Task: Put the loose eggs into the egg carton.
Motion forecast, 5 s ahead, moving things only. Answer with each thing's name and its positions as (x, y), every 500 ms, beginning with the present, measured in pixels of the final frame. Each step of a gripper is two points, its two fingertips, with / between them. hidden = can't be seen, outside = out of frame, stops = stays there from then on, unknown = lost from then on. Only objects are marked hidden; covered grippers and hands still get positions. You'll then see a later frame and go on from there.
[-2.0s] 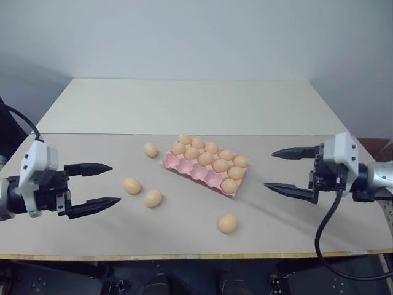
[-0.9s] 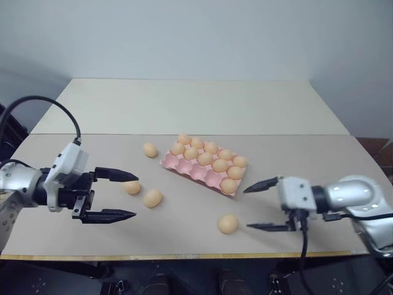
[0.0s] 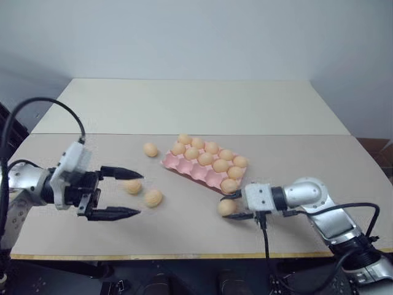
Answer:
brown egg: (227, 208) (216, 169) (213, 178) stops
brown egg: (132, 186) (132, 186) (132, 186) (132, 186) (132, 186) (132, 186) (130, 184) (173, 153) (200, 167) stops
left gripper: (144, 177)/(141, 212) (144, 147)/(150, 176) (134, 157)/(139, 187) (112, 164)/(114, 194) (118, 166)/(122, 194) (136, 169)/(147, 187) (138, 178)/(144, 189) (182, 147)/(186, 162) (204, 153)/(209, 173) (161, 139)/(168, 163) (113, 150)/(120, 178)
right gripper: (220, 200)/(222, 216) (212, 160)/(208, 176) (234, 155)/(227, 184) (274, 165)/(273, 197) (271, 163)/(269, 197) (264, 160)/(262, 194) (264, 159)/(260, 193) (263, 156)/(257, 189) (263, 157)/(256, 191) (263, 154)/(256, 187) (261, 159)/(257, 191)

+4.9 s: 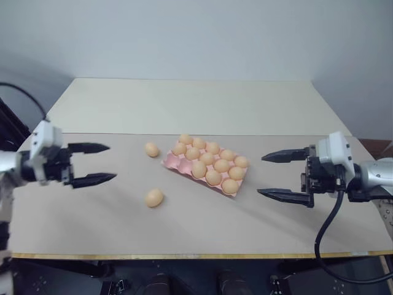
brown egg: (154, 198) (155, 197) (156, 197) (163, 182) (180, 166) (187, 163) stops
left gripper: (111, 147)/(117, 175) (124, 162)/(129, 189) (146, 176)/(153, 199) (164, 171)/(171, 187) (181, 157)/(188, 171) (169, 152)/(177, 172) (123, 160)/(129, 185) (108, 162)/(118, 189) (113, 145)/(128, 165) (141, 137)/(157, 150) (152, 140)/(168, 151)
right gripper: (261, 159)/(257, 191) (263, 161)/(258, 192) (264, 162)/(259, 193) (265, 159)/(259, 191) (264, 157)/(257, 189) (264, 159)/(258, 190) (266, 162)/(261, 194) (269, 165)/(265, 196) (270, 163)/(265, 194) (269, 160)/(263, 192) (269, 160)/(262, 193)

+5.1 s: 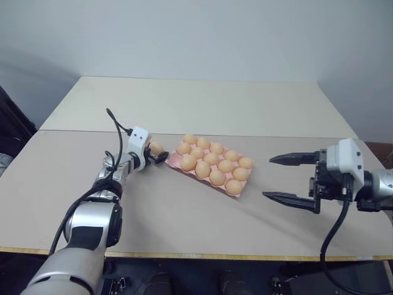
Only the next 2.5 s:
brown egg: (156, 148) (153, 147) (165, 141) (174, 159) (173, 162) (175, 162)
left gripper: (153, 141)/(169, 152) (149, 144)/(164, 151) (165, 135)/(177, 146) (177, 144)/(187, 161) (131, 136)/(142, 157) (98, 169)/(114, 195)
right gripper: (269, 160)/(262, 193) (269, 159)/(262, 192) (268, 158)/(260, 191) (268, 159)/(259, 191) (264, 157)/(256, 190) (262, 155)/(257, 186)

